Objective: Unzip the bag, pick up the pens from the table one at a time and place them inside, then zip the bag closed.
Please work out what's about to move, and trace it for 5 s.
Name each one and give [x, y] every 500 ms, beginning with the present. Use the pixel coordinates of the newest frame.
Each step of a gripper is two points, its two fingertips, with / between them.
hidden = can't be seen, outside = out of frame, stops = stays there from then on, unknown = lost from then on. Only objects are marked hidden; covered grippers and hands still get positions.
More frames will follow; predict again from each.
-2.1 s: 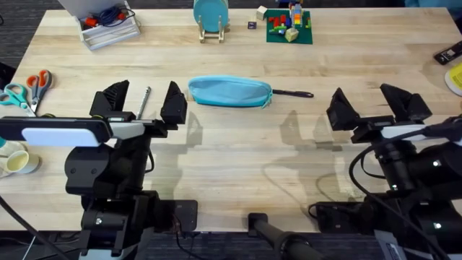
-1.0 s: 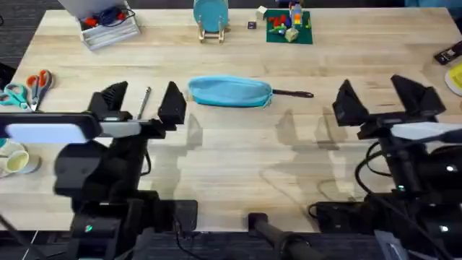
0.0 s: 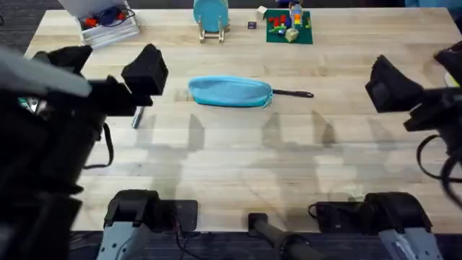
robot's left gripper: [90, 47]/[145, 45] [124, 55]/[168, 53] [136, 61]/[176, 61] [150, 43]/[183, 60] [171, 35]/[191, 63] [189, 48]/[198, 73] [194, 63]/[201, 84] [196, 70]/[200, 80] [199, 74]/[199, 75] stops
robot's right gripper: [385, 57]/[441, 54] [342, 58]/[382, 57] [339, 60]/[378, 59] [339, 59]/[378, 59] [339, 59]/[378, 59] [339, 59]/[378, 59] [339, 59]/[378, 59] [339, 59]/[378, 59] [339, 59]/[378, 59] [339, 60]/[376, 66] [326, 65]/[362, 64]

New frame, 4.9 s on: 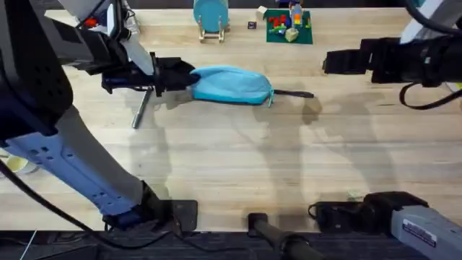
robot's right gripper: [328, 64]/[363, 65] [316, 72]/[348, 68] [303, 88]/[329, 77] [296, 91]/[318, 79] [288, 91]/[306, 78] [282, 91]/[298, 78] [276, 90]/[290, 78] [268, 93]/[282, 80] [266, 98]/[279, 86] [265, 95]/[278, 82] [264, 96]/[274, 86]

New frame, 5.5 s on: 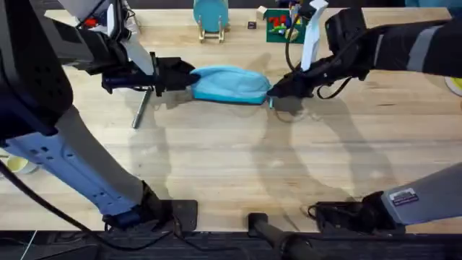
robot's right gripper: [269, 91]/[269, 91] [269, 91]/[269, 91] [273, 81]/[273, 81] [269, 73]/[269, 73] [257, 70]/[257, 70] [242, 67]/[242, 67] [221, 68]/[221, 67] [208, 67]/[208, 67] [197, 65]/[197, 65] [191, 64]/[191, 64] [188, 65]/[188, 65]

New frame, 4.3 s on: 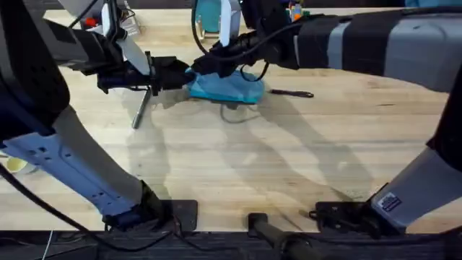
robot's left gripper: [195, 72]/[195, 72] [195, 72]/[195, 72] [195, 72]/[195, 72] [195, 72]/[195, 72] [192, 63]/[199, 84] [192, 63]/[199, 85] [182, 48]/[191, 74] [165, 44]/[183, 68] [146, 59]/[176, 78] stops
robot's right gripper: [193, 66]/[193, 66] [190, 64]/[190, 64] [188, 65]/[188, 65] [168, 75]/[186, 58] [180, 55]/[201, 40] [208, 31]/[231, 21] [242, 19]/[268, 9] [258, 60]/[280, 44] [275, 58]/[275, 58] [277, 68]/[277, 68] [270, 77]/[270, 77]

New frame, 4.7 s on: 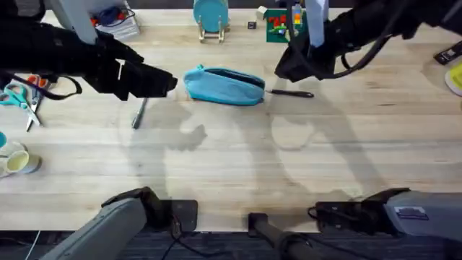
robot's right gripper: [276, 71]/[276, 70] [266, 77]/[266, 77] [252, 84]/[252, 84] [247, 86]/[247, 86] [245, 87]/[246, 86] [244, 101]/[247, 74] [242, 97]/[248, 71] [244, 71]/[255, 42] [260, 75]/[271, 44] [281, 63]/[297, 29] [289, 76]/[306, 42]

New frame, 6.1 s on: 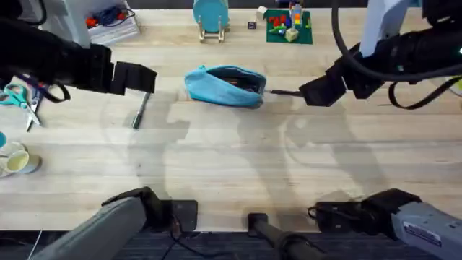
silver gray pen: [142, 108] [142, 108] [142, 108] [142, 108] [140, 108] [137, 100] [133, 87] [133, 74] [154, 59] [175, 43] [187, 34]
robot's left gripper: [110, 80]/[149, 85] [114, 83]/[148, 89] [124, 94]/[154, 97] [130, 101]/[158, 103] [139, 101]/[146, 102] [143, 101]/[143, 101] [144, 99]/[144, 99] [127, 64]/[127, 64] [132, 44]/[133, 44] [168, 44]/[168, 44] [207, 25]/[207, 25]

